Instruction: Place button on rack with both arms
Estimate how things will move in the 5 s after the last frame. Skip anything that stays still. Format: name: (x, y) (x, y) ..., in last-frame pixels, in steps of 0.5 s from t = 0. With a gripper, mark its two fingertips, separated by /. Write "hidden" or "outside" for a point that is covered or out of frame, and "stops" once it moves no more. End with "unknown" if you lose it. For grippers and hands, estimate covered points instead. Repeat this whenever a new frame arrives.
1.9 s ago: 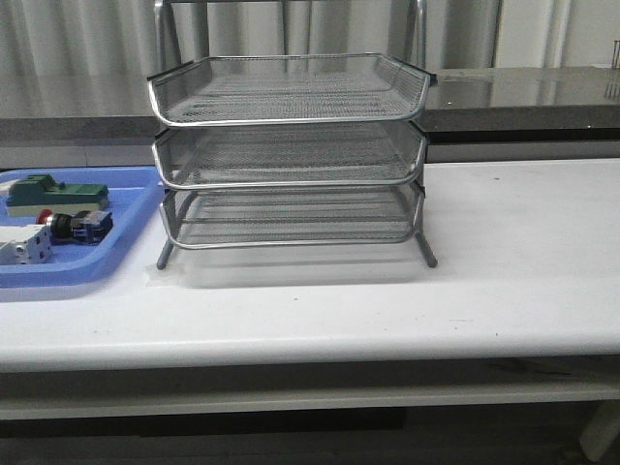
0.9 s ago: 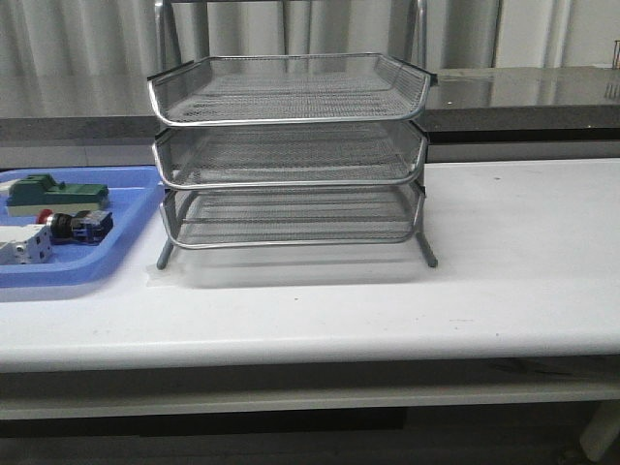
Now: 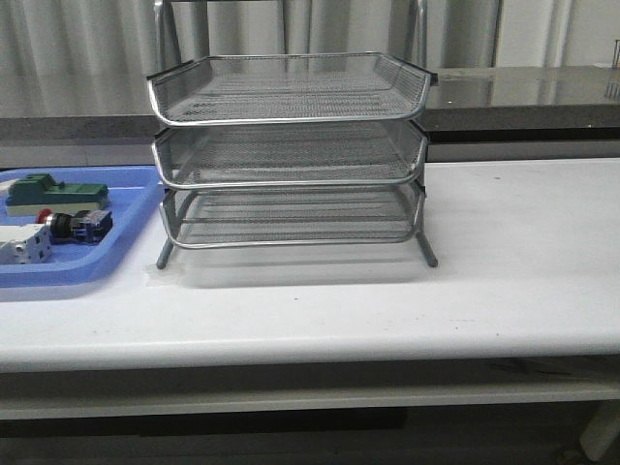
silver wire mesh tray: (290, 154) (290, 154) (290, 154) (290, 154) (290, 154) (290, 154) (289, 153) (288, 157) (286, 169) (284, 183) (282, 198)
robot's right gripper: outside outside (612, 27)/outside (489, 120)/(523, 161) (437, 145)/(463, 181) (376, 151)/(401, 184) (372, 173)/(390, 197) (372, 177)/(381, 192) (380, 218)/(390, 234) (408, 248)/(420, 266) (405, 244)/(439, 289)

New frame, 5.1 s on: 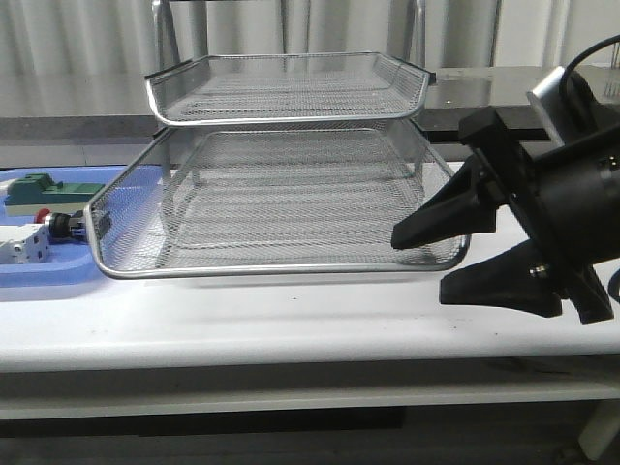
robot's right gripper: (403, 242)/(440, 290) (414, 217)/(458, 268) (532, 214)/(593, 251) outside outside stops

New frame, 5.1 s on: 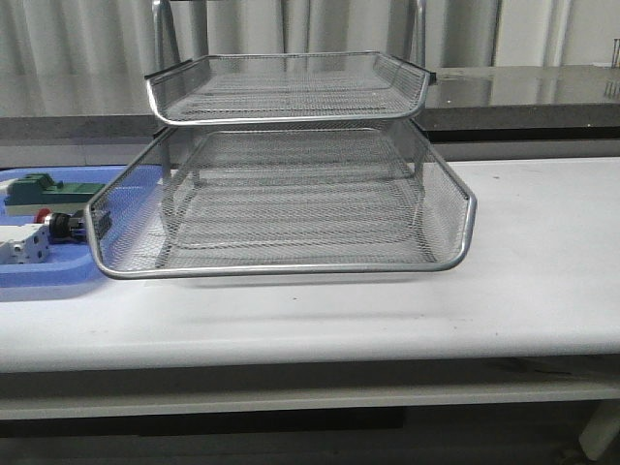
red-capped push button switch: (75, 226) (75, 226) (75, 226) (75, 226) (75, 226) (75, 226) (75, 226) (75, 226) (63, 184) (49, 110) (56, 14)
robot's left gripper: outside outside outside/(3, 116) (22, 138)/(47, 170) (35, 183)/(54, 215) (43, 197)/(60, 231) (57, 218)/(73, 250) (68, 229)/(77, 245) (63, 192)/(75, 205) (35, 102)/(51, 113) (50, 6)/(69, 8)

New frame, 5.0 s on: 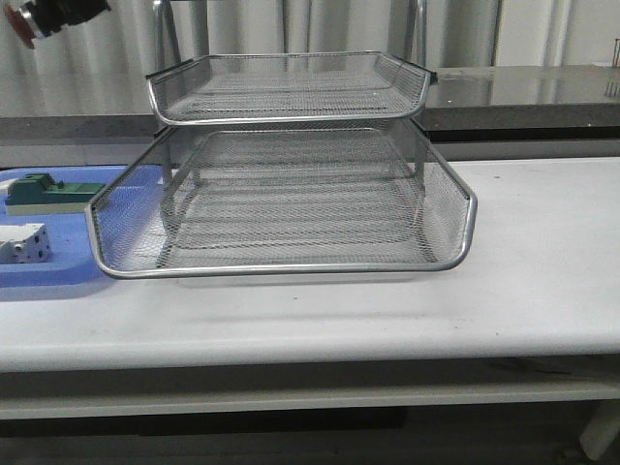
red-capped push button switch: (56, 14) (200, 10) (229, 73) (259, 136) (289, 199) stops
robot's left gripper: (50, 6)/(69, 8) (207, 6)/(224, 8) (294, 111)/(308, 124) (285, 171)/(296, 189) (281, 167)/(298, 194) (279, 163)/(300, 191) (177, 29)/(212, 43) outside outside outside outside

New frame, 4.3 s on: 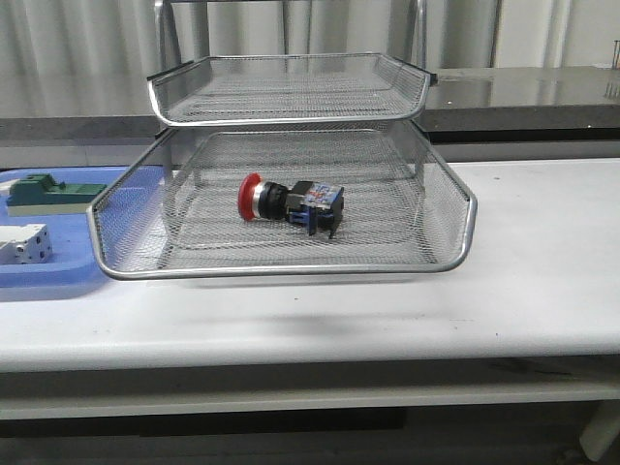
red-capped push button switch: (290, 202) (290, 202) (290, 202) (290, 202) (290, 202) (290, 202) (290, 202) (290, 201) (293, 193) (294, 174) (295, 156)
silver wire mesh tray: (282, 200) (282, 200) (282, 200) (282, 200) (282, 200) (282, 200) (282, 200) (282, 198) (285, 192) (287, 176) (288, 161)
robot's right gripper: outside outside outside outside outside outside (494, 308)/(494, 308) (354, 343)/(354, 343) (335, 331)/(335, 331) (362, 255)/(362, 255) (353, 235)/(353, 235)

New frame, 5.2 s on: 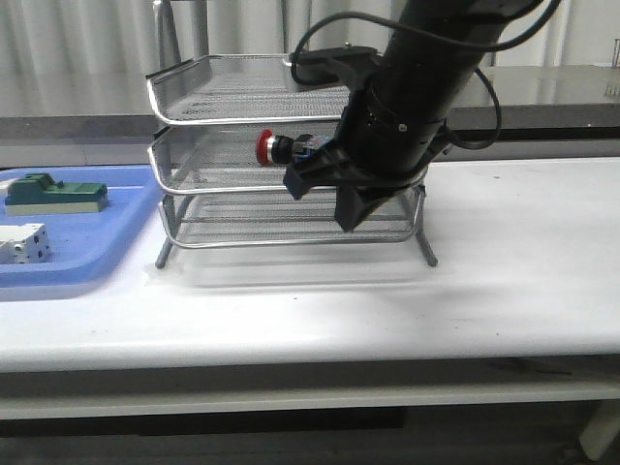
robot's right gripper: (347, 215)/(347, 215) (354, 204)/(354, 204) (408, 166)/(408, 166) (611, 71)/(611, 71) outside outside outside outside outside stops

